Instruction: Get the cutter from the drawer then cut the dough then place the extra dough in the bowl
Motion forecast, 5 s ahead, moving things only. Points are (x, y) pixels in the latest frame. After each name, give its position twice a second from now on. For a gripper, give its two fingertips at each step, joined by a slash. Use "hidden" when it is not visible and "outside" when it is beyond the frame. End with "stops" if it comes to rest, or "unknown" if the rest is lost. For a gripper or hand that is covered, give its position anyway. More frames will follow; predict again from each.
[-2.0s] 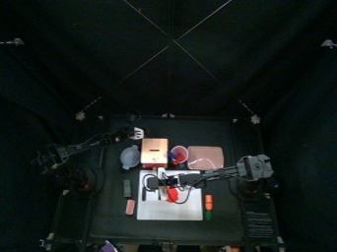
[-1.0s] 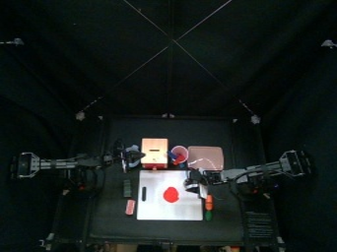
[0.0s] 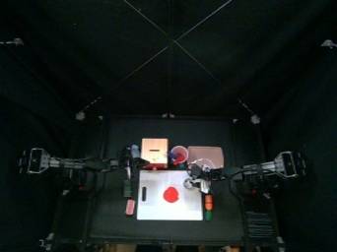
round metal cookie cutter: (189, 184) (188, 183) (186, 183) (177, 185) (174, 189) (172, 193) stops
robot's right gripper: (191, 187)/(192, 178) (190, 186)/(191, 179) (188, 185)/(189, 179) (179, 192)/(178, 186) (175, 199)/(174, 192) (174, 200)/(174, 194) (174, 200)/(174, 194) (174, 200)/(174, 193) (175, 202)/(173, 191) stops

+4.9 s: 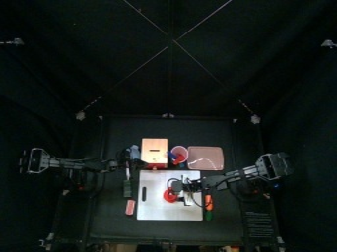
robot's left gripper: (147, 164)/(147, 166) (147, 171)/(146, 179) (151, 177)/(148, 188) (159, 183)/(156, 194) (162, 186)/(159, 197) (165, 187)/(163, 198) (167, 187)/(165, 198) stops
robot's right gripper: (175, 202)/(174, 189) (179, 200)/(178, 188) (182, 201)/(181, 189) (181, 204)/(181, 193) (179, 204)/(181, 192) (176, 204)/(179, 192) (175, 202)/(178, 190) stops

